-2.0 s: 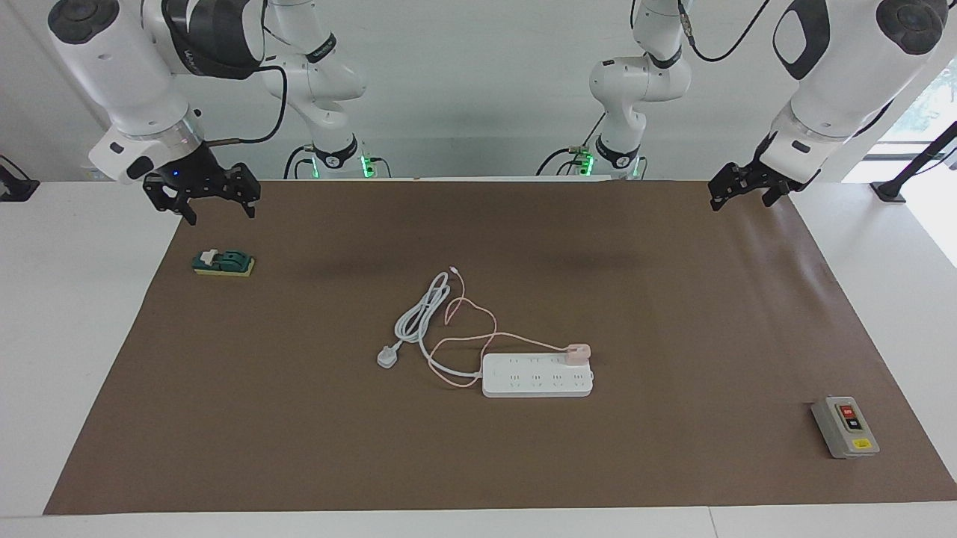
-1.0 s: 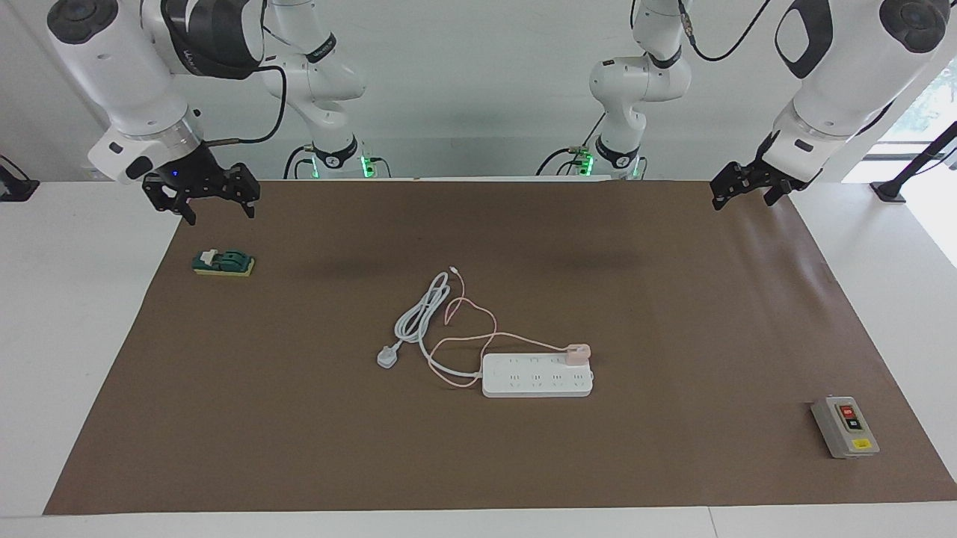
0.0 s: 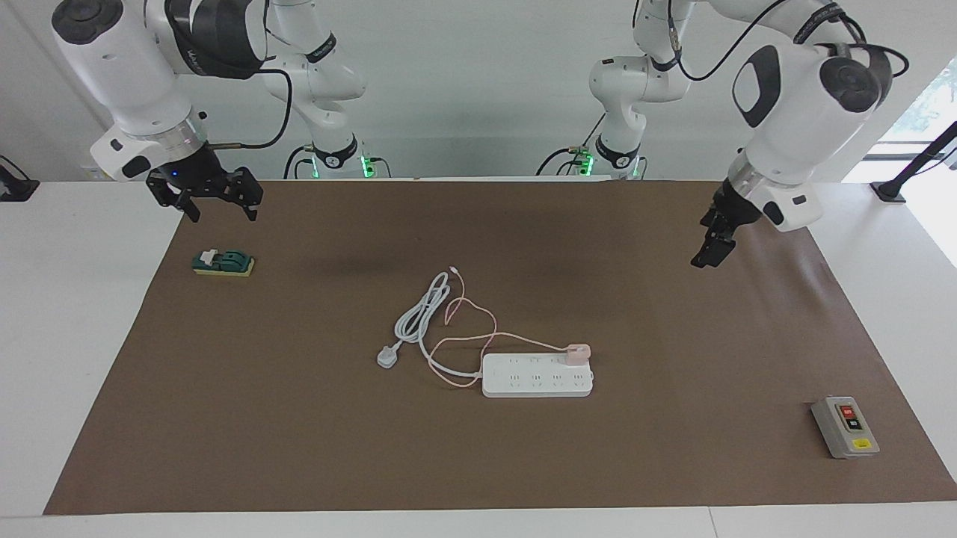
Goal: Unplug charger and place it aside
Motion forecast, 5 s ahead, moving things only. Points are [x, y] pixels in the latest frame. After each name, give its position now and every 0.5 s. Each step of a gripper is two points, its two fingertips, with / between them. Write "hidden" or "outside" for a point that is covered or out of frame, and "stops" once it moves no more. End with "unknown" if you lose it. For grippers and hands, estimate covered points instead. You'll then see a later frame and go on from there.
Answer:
robot's left gripper: [698, 264]/[705, 227] [638, 334]/[627, 295] [599, 366]/[587, 327] [588, 372]/[577, 333] [583, 370]/[575, 342] [578, 358]/[578, 357] stops
robot's right gripper: [199, 218]/[252, 217] [201, 214]/[250, 221] [231, 222]/[266, 242] [326, 257]/[342, 291] [419, 302]/[424, 340] [454, 331]/[457, 373] [484, 322]/[491, 362] [485, 328]/[492, 367] [492, 338]/[499, 377] [493, 347]/[499, 385] [493, 347]/[499, 385]

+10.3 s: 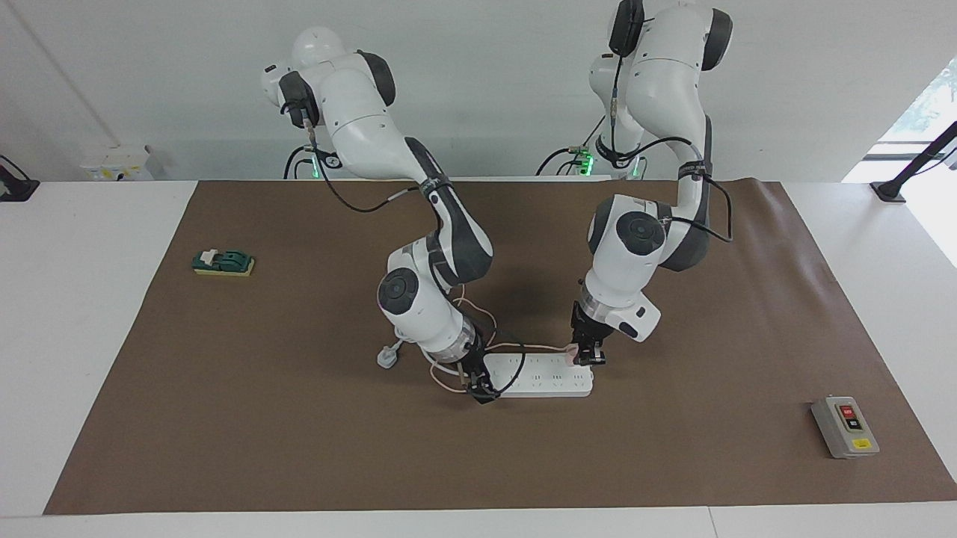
pink charger with cable: [577, 354] [577, 354] [587, 351] [643, 322] [729, 278] [776, 262] [739, 288] [709, 309] stops
robot's left gripper: [578, 358]/[578, 357] [579, 357]/[579, 356] [592, 353]/[592, 352] [661, 321]/[661, 320] [742, 280]/[742, 279] [793, 263]/[794, 262] [762, 274]/[778, 261] [744, 241]/[779, 222] [718, 185]/[762, 172] [711, 181]/[755, 171] [707, 188]/[752, 178]
robot's right gripper: [489, 359]/[495, 395] [489, 359]/[495, 395] [489, 359]/[496, 395] [489, 359]/[495, 395] [488, 357]/[495, 395] [466, 335]/[475, 376] [340, 304]/[366, 334] [232, 277]/[277, 291] [216, 244]/[268, 247] [223, 234]/[273, 236] [218, 231]/[268, 232]

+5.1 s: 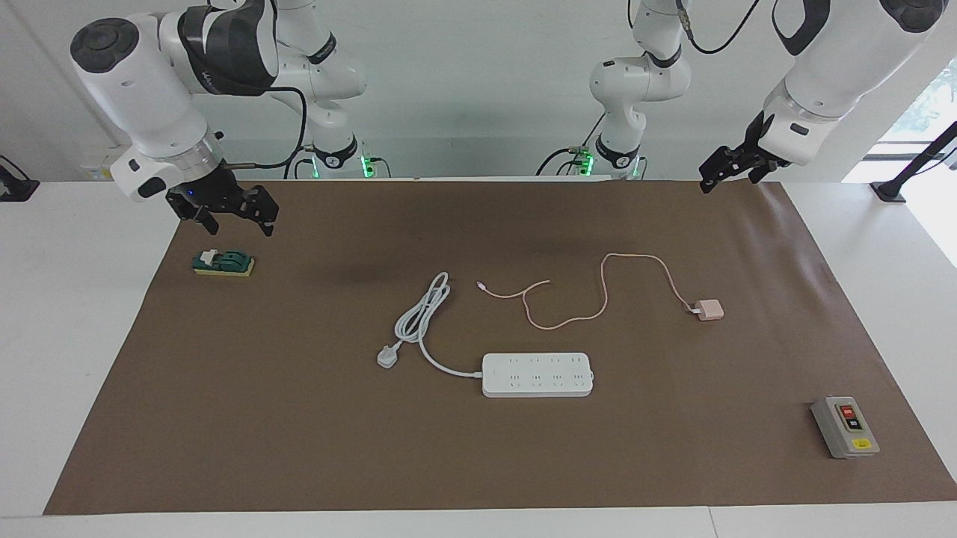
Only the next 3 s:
robot's left gripper: [707, 188]/[752, 179] [708, 191]/[753, 182] [719, 205]/[763, 195] [722, 260]/[760, 250] [732, 199]/[775, 190] [713, 190]/[759, 183] [713, 194]/[760, 187]

